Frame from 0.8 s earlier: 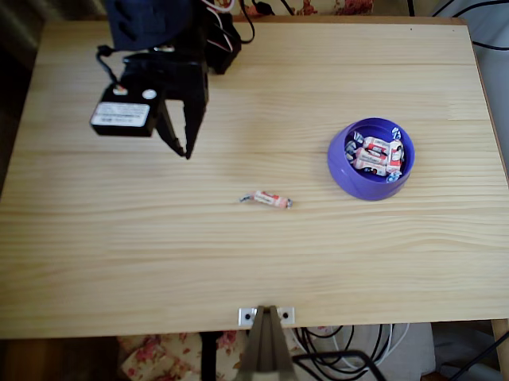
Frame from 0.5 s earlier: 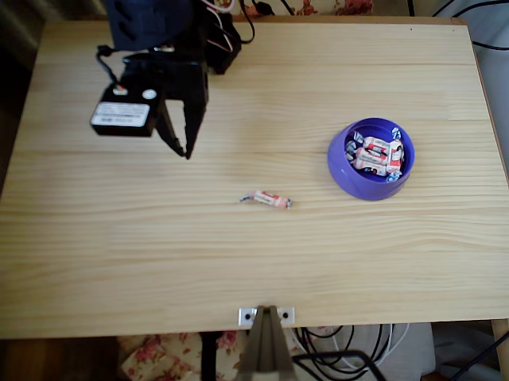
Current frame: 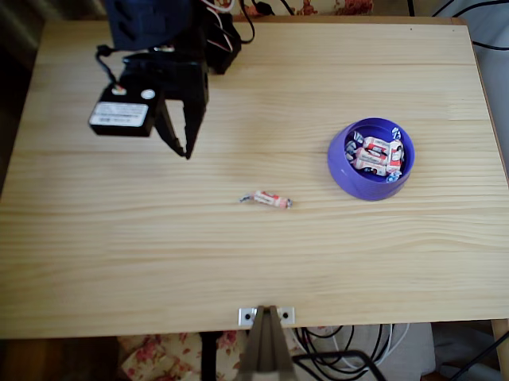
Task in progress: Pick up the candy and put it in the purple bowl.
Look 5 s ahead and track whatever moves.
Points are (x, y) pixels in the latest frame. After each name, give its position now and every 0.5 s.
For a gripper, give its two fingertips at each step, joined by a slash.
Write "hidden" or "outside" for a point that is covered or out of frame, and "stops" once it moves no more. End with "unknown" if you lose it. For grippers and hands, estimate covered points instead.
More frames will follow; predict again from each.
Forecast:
gripper: (188, 160)/(188, 160) (183, 150)/(183, 150) (185, 137)/(185, 137) (201, 148)/(201, 148) (249, 155)/(249, 155) (260, 135)/(260, 135) (279, 158)/(279, 158) (277, 182)/(275, 184) (281, 179)/(272, 189) (278, 187)/(263, 203) (275, 198)/(260, 212)

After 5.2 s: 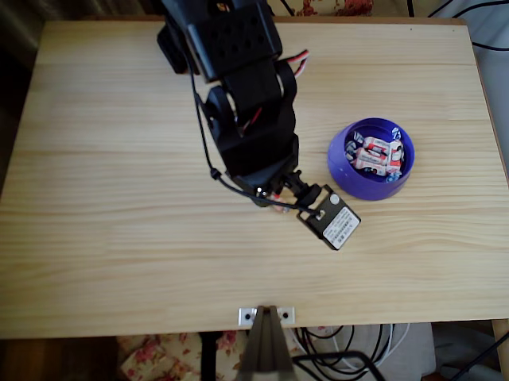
pink wrapped candy: (270, 198) (298, 174) (326, 151) (357, 131) (386, 131) (379, 142) (373, 154) stops
gripper: (275, 199)/(270, 204) (275, 189)/(269, 194) (309, 151)/(302, 156) (367, 133)/(360, 140) (401, 130)/(395, 137) (400, 131)/(385, 150) (378, 146)/(378, 146) (262, 173)/(258, 174) (189, 168)/(189, 168) (184, 162)/(184, 162) (186, 163)/(186, 163)

